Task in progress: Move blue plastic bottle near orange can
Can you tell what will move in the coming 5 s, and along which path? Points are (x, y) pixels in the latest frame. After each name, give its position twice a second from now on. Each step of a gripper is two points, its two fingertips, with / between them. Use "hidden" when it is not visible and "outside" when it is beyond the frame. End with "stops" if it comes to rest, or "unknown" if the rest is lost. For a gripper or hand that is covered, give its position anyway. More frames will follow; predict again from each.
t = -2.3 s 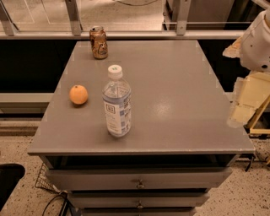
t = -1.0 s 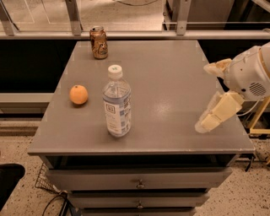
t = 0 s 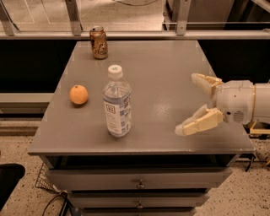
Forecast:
clear blue plastic bottle: (117, 104) (117, 104) (117, 104) (117, 104) (117, 104) (117, 104) (117, 103) (117, 102) (116, 102) (116, 95) (121, 75)
robot gripper with yellow fingers: (177, 131)/(193, 77) (169, 129)/(185, 76) (161, 127)/(177, 75) (151, 127)/(167, 75) (138, 128)/(152, 75) (124, 129)/(137, 76) (115, 123)/(127, 81) (110, 115)/(120, 88) (107, 112)/(116, 91) (108, 105)/(117, 85) (113, 86)/(122, 66)

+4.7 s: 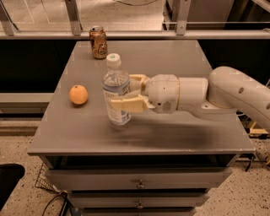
clear blue plastic bottle: (116, 92) (123, 69) (127, 58) (129, 52) (130, 50) (130, 50) (130, 50) (132, 47) (135, 38) (140, 23) (141, 11)
robot gripper with yellow fingers: (108, 103)/(118, 83) (116, 78)/(125, 60) (119, 65)/(127, 49) (121, 57)/(128, 44) (122, 55)/(129, 43) (123, 55)/(130, 43) (123, 55)/(130, 43) (124, 53)/(131, 40) (127, 44)/(134, 32) (131, 29)/(138, 18) (131, 13)/(139, 4)

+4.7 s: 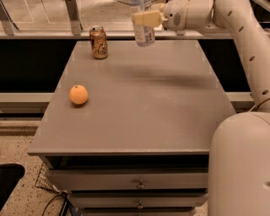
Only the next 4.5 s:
clear blue plastic bottle: (142, 14) (141, 9) (139, 13) (137, 23) (135, 32) (135, 37) (135, 42) stops
robot gripper with yellow fingers: (132, 19)/(140, 8) (131, 11)/(139, 2) (129, 16)/(138, 7) (127, 26)/(136, 18) (126, 37)/(135, 28) (126, 42)/(135, 33) (127, 47)/(135, 38) (126, 48)/(136, 37) (123, 53)/(139, 35) (122, 58)/(143, 33)

